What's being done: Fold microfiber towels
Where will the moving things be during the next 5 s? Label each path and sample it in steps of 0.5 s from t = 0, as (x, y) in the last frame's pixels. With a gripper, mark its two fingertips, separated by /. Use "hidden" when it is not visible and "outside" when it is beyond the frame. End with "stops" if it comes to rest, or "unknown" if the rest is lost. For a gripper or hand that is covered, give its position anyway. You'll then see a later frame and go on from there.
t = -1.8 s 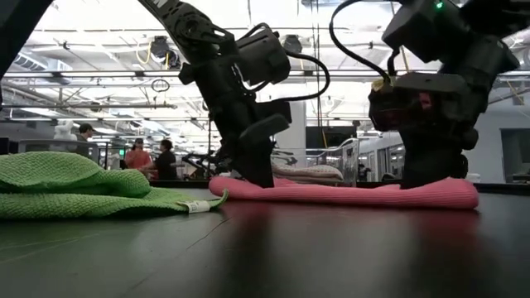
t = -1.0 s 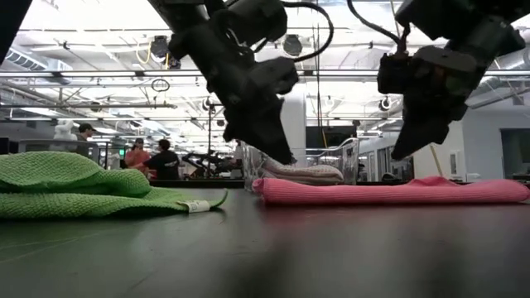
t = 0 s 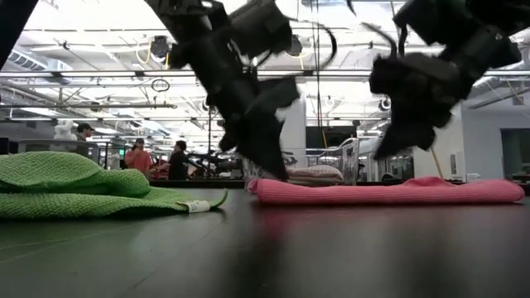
pink microfiber towel: (387, 192) (387, 192) (390, 192) (383, 192) (377, 192) (374, 192) (372, 192) (371, 192) (372, 192) (373, 192) (376, 192)
robot's left gripper: (287, 179)/(287, 178) (337, 152)/(337, 152) (333, 199)/(334, 199) (332, 186)/(333, 185) (326, 189)/(327, 189) (326, 199)/(326, 199) (307, 150)/(309, 150) (261, 155)/(265, 154) (259, 160)/(264, 159) (259, 162)/(264, 161) (256, 196)/(259, 198)
robot's right gripper: (375, 160)/(375, 160) (354, 157)/(354, 157) (381, 188)/(381, 188) (368, 169)/(368, 169) (361, 182)/(361, 182) (357, 178)/(357, 178) (393, 139)/(393, 139) (403, 144)/(402, 147) (414, 182)/(416, 181) (425, 202)/(429, 202) (429, 203)/(430, 203)

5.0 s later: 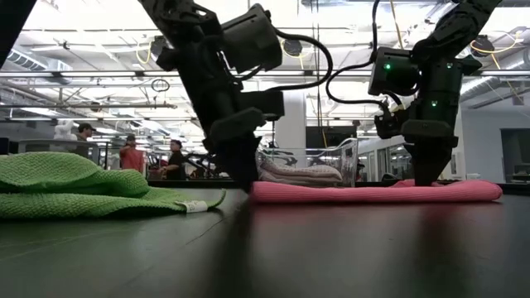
pink microfiber towel: (376, 192) (389, 191) (397, 190) (401, 187) (399, 182) (374, 165) (345, 165) (326, 174) (323, 176) (322, 181) (322, 182)
robot's left gripper: (256, 196)/(259, 198) (258, 199)/(261, 200) (264, 197)/(267, 198) (266, 196)/(270, 197) (272, 193)/(276, 194) (273, 193)/(277, 193) (277, 191)/(281, 191) (272, 193)/(275, 193) stops
robot's right gripper: (429, 203)/(430, 203) (433, 191)/(434, 191) (441, 182)/(441, 182) (442, 181)/(442, 181) (423, 164)/(423, 164) (387, 136)/(387, 136) (317, 131)/(317, 131) (289, 144)/(289, 144) (291, 149)/(292, 151) (282, 135)/(288, 149) (307, 108)/(313, 123)

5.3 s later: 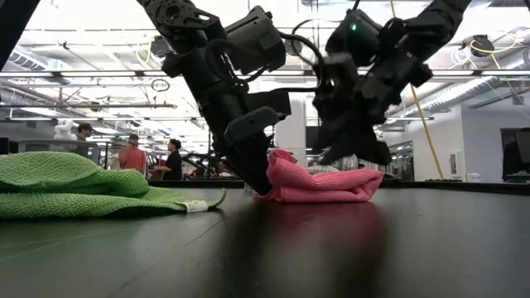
robot's right gripper: (314, 152)/(321, 162) (350, 168)/(356, 175) (322, 153)/(327, 161) (349, 187)/(355, 191) (324, 162)/(329, 168) (316, 155)/(317, 156) (308, 171)/(308, 171) (284, 169)/(284, 169) (336, 161)/(336, 161) (313, 179)/(313, 179) (310, 161)/(310, 161)

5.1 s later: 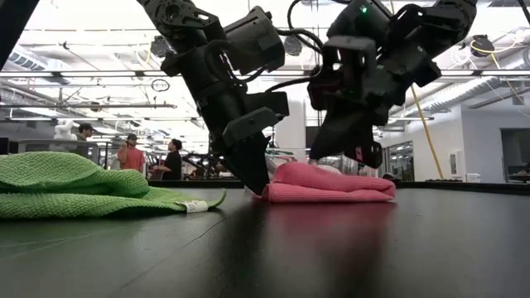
robot's left gripper: (264, 196)/(268, 197) (264, 197)/(268, 197) (264, 196)/(269, 197) (265, 196)/(270, 196) (265, 196)/(269, 196) (265, 196)/(269, 196) (265, 197)/(269, 197) (259, 199)/(263, 199) (258, 200)/(262, 200) (264, 145)/(264, 141) (307, 150)/(308, 147)
robot's right gripper: (313, 155)/(313, 155) (326, 166)/(326, 166) (293, 172)/(293, 172) (296, 145)/(296, 145) (285, 173)/(285, 173) (284, 174)/(284, 174) (285, 175)/(285, 175) (278, 189)/(278, 189) (269, 174)/(269, 174) (295, 160)/(295, 160) (307, 174)/(307, 174)

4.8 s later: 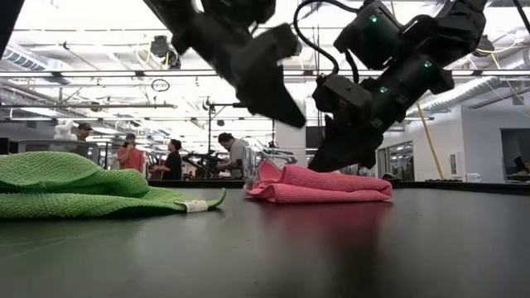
pink microfiber towel: (321, 185) (322, 186) (324, 187) (324, 187) (312, 187) (317, 186) (319, 185) (326, 186) (325, 185) (315, 187) (302, 188)
robot's left gripper: (304, 119)/(305, 115) (297, 196)/(297, 196) (294, 203)/(294, 204) (293, 204)/(294, 204) (291, 206)/(291, 206) (291, 205)/(292, 206) (293, 205)/(294, 204) (297, 202)/(299, 201) (298, 201)/(300, 200) (296, 135)/(295, 133) (267, 192)/(266, 194)
robot's right gripper: (308, 175)/(308, 175) (312, 178)/(312, 178) (346, 160)/(346, 160) (304, 167)/(304, 167) (306, 221)/(306, 221) (365, 217)/(365, 217) (348, 159)/(348, 159) (350, 191)/(350, 191) (372, 160)/(372, 160) (339, 149)/(339, 149) (317, 213)/(317, 213)

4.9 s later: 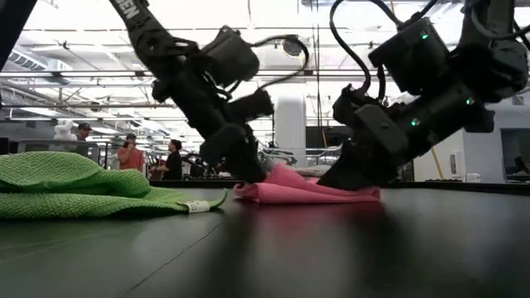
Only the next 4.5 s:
pink microfiber towel: (306, 189) (300, 188) (309, 187) (306, 186) (303, 187) (305, 189) (300, 189) (284, 190) (295, 189) (298, 189)
robot's left gripper: (273, 187)/(271, 189) (259, 200)/(259, 202) (255, 204)/(262, 201) (259, 198)/(268, 194) (266, 189)/(274, 181) (284, 150)/(283, 150) (262, 184)/(261, 185) (253, 173)/(253, 173) (276, 155)/(276, 155) (276, 199)/(276, 199)
robot's right gripper: (316, 200)/(316, 200) (311, 171)/(311, 171) (353, 158)/(353, 158) (368, 199)/(368, 199) (340, 181)/(340, 181) (318, 142)/(318, 142) (297, 196)/(297, 196) (299, 214)/(299, 214) (310, 214)/(310, 214) (303, 190)/(303, 190)

